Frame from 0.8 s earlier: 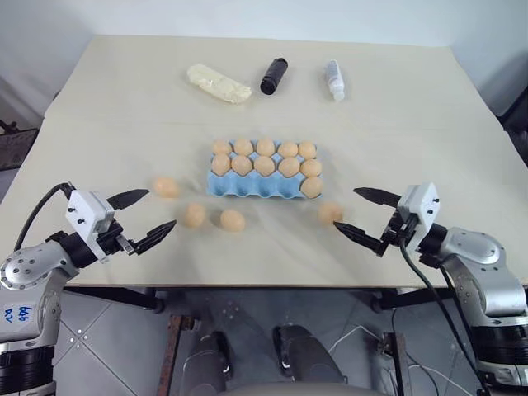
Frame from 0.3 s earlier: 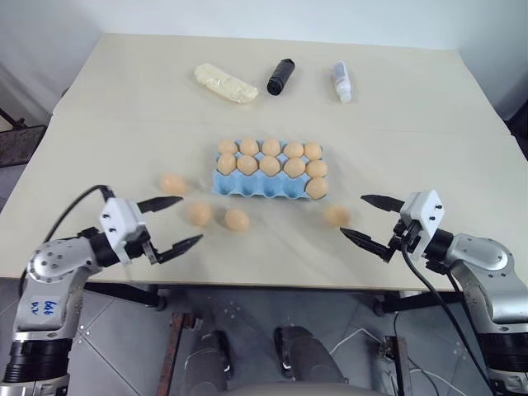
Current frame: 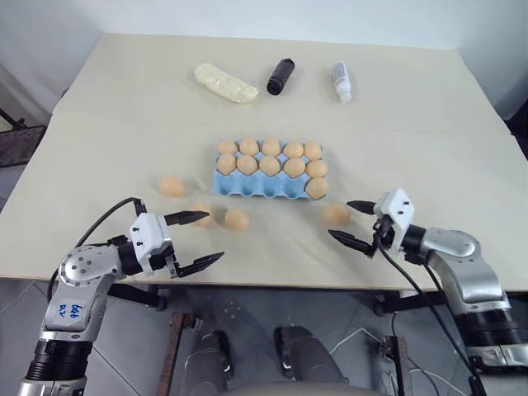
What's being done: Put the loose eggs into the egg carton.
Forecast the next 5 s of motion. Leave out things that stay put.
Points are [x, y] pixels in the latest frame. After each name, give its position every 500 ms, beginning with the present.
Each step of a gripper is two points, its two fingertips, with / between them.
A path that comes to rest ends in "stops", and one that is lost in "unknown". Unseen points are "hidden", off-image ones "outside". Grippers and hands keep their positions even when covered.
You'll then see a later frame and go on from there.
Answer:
brown egg: [336, 215] [333, 220] [319, 206] [305, 191] [301, 186] [301, 186] [302, 186] [306, 186] stops
brown egg: [237, 219] [237, 219] [238, 219] [240, 219] [242, 219] [243, 221] [248, 218] [274, 178] [280, 178] [283, 183] [283, 184]
brown egg: [200, 214] [200, 214] [201, 213] [203, 213] [207, 212] hidden hidden [211, 211] [210, 212] [214, 211] [215, 211]
brown egg: [172, 186] [172, 185] [175, 184] [177, 183] [181, 182] [180, 182] [182, 182] [187, 181] stops
left gripper: [210, 214]/[224, 252] [200, 214]/[219, 251] [199, 209]/[219, 244] [198, 203]/[220, 238] [219, 203]/[238, 238] [247, 200]/[261, 235] [262, 202]/[269, 222] [286, 167]/[293, 183] [257, 158]/[268, 185] [181, 181]/[200, 213] [171, 192]/[194, 223]
right gripper: [346, 203]/[328, 230] [338, 211]/[323, 227] [346, 207]/[329, 228] [354, 202]/[335, 230] [358, 204]/[338, 235] [349, 212]/[330, 248] [346, 211]/[325, 248] [344, 207]/[322, 243] [338, 205]/[317, 241] [331, 205]/[313, 242] [328, 203]/[312, 241]

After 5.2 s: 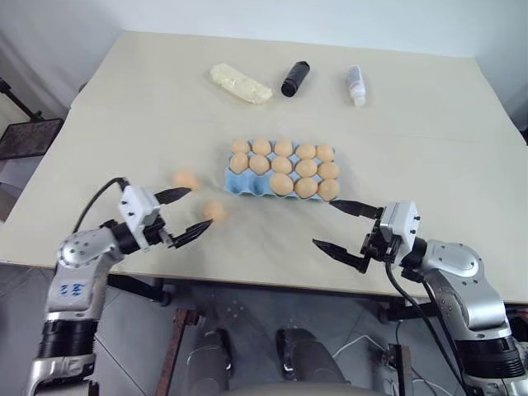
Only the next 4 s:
brown egg: [214, 211] [216, 208] [257, 177] [259, 179] [262, 181] [259, 181] [259, 181] stops
brown egg: [186, 181] [189, 180] [188, 180] hidden [191, 180] [187, 180] [187, 181] [235, 161] [233, 182]
left gripper: [191, 189]/[213, 219] [210, 194]/[227, 214] [257, 164]/[271, 184] [231, 157]/[249, 186] [158, 185]/[183, 211] [174, 166]/[199, 187] [191, 168]/[207, 180] [241, 148]/[254, 166] [206, 164]/[224, 192]
right gripper: [328, 202]/[312, 239] [333, 207]/[314, 244] [351, 208]/[328, 240] [364, 206]/[337, 238] [350, 204]/[327, 239] [342, 199]/[321, 235] [345, 200]/[322, 234] [346, 200]/[322, 235] [348, 197]/[323, 230]

